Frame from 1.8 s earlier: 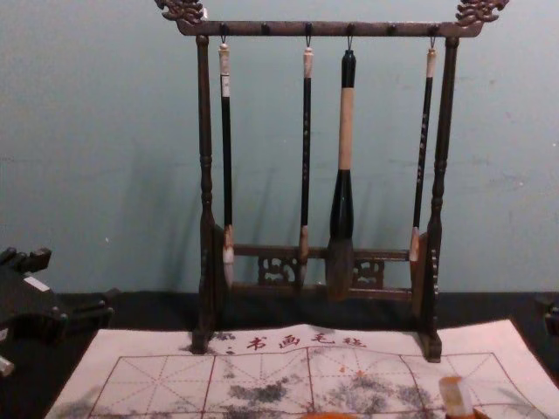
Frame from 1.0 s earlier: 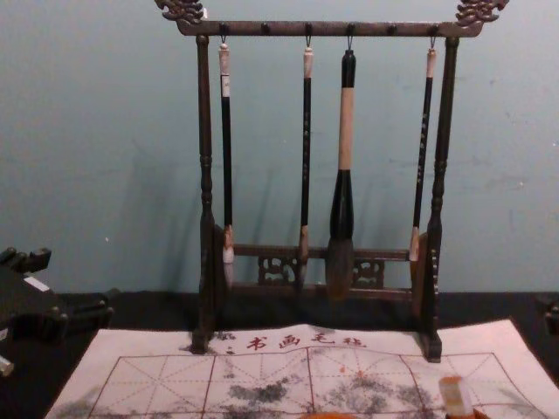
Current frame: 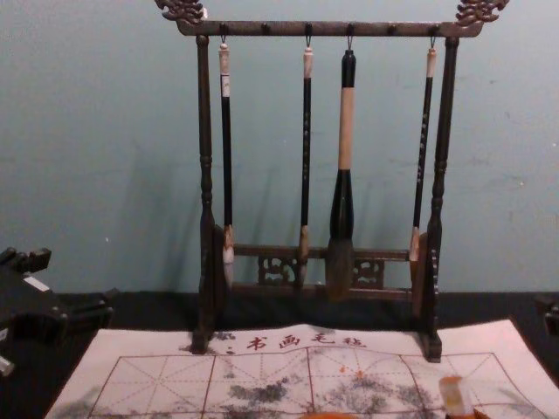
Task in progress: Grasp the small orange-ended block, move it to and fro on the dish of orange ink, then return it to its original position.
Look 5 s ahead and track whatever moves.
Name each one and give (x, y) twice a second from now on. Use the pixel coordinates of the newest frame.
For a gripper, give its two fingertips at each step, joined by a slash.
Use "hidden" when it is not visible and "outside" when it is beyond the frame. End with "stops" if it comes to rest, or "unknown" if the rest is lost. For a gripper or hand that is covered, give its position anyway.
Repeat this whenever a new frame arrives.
small orange-ended block: (459, 412) (459, 412) (459, 412) (459, 412) (459, 412) (459, 412) (459, 412) (459, 412) (459, 413) (465, 396) (472, 375)
robot's right gripper: (543, 301)/outside (528, 279)/outside (474, 304)/(531, 267) (441, 380)/(492, 338) (425, 402)/(474, 358) (421, 406)/(470, 364) (421, 407)/(470, 364) (429, 397)/(459, 371) (444, 387)/(452, 380) (447, 386)/(452, 382) (455, 371)/(460, 366)

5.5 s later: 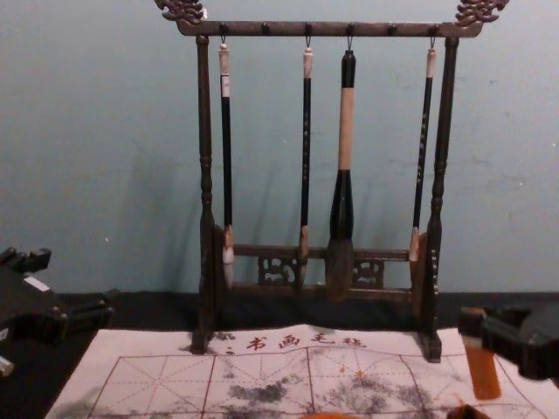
small orange-ended block: (480, 354) (450, 327) (402, 306) (375, 326) (346, 362) (334, 395) (317, 414) (306, 413) (301, 410) (324, 406) (335, 417)
robot's right gripper: (466, 312)/(472, 308) (445, 276)/(450, 273) (392, 266)/(397, 263) (368, 292)/(373, 287) (337, 329)/(342, 323) (323, 362)/(327, 355) (307, 386)/(311, 378) (290, 394)/(294, 386) (289, 377)/(293, 370) (315, 368)/(319, 361) (330, 399)/(334, 392)

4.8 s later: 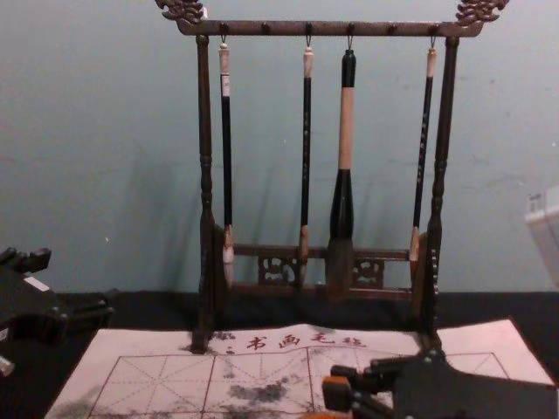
small orange-ended block: (341, 416) (326, 417) (322, 414) (321, 411) (333, 417) (319, 417) (305, 413) (314, 399) (317, 409) (321, 417) (308, 413)
robot's right gripper: (332, 388)/(335, 381) (314, 410)/(318, 402) (297, 402)/(301, 394) (313, 375)/(317, 368) (333, 388)/(337, 381) (308, 401)/(311, 393) (282, 388)/(286, 380) (301, 367)/(305, 360) (339, 380)/(342, 373) (308, 409)/(312, 401) (285, 392)/(289, 384)

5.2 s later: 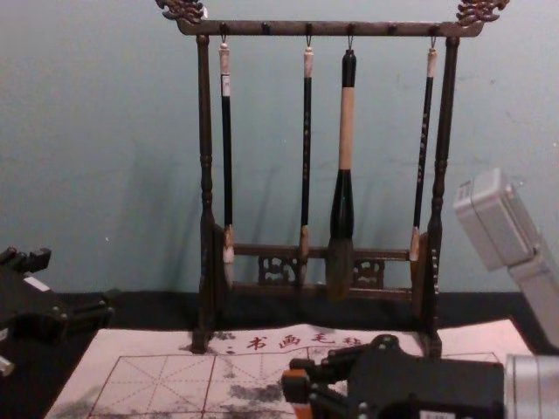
small orange-ended block: (303, 410) (340, 407) (348, 398) (401, 338) (433, 338) (457, 356) (481, 374) (479, 386) (475, 392) (478, 376) (480, 368)
robot's right gripper: (291, 379)/(295, 372) (329, 371)/(332, 364) (332, 377)/(336, 370) (391, 292)/(396, 286) (476, 289)/(482, 284) (491, 320)/(497, 316) (482, 336)/(487, 332) (473, 348)/(478, 344) (468, 356)/(473, 352) (475, 331)/(480, 327) (475, 331)/(480, 327)

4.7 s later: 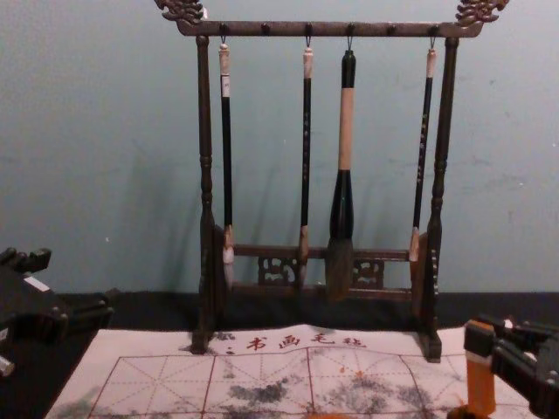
small orange-ended block: (480, 368) (480, 368) (480, 368) (483, 372) (487, 378) (486, 383) (478, 395) (475, 406) (473, 415) (473, 417) (476, 416)
robot's right gripper: (475, 330)/(480, 326) (475, 331)/(480, 327) (475, 331)/(480, 326) (473, 343)/(479, 339) (486, 344)/(491, 339) (485, 344)/(490, 340) (475, 359)/(480, 355) (471, 375)/(477, 371) (470, 392)/(475, 387) (471, 392)/(476, 388) (457, 397)/(479, 378)

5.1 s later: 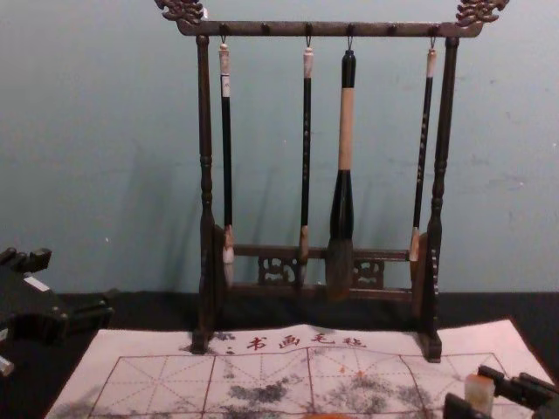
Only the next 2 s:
robot's right gripper: (454, 399)/(481, 376) (444, 410)/(493, 368) (446, 394)/(498, 351) (545, 302)/outside outside

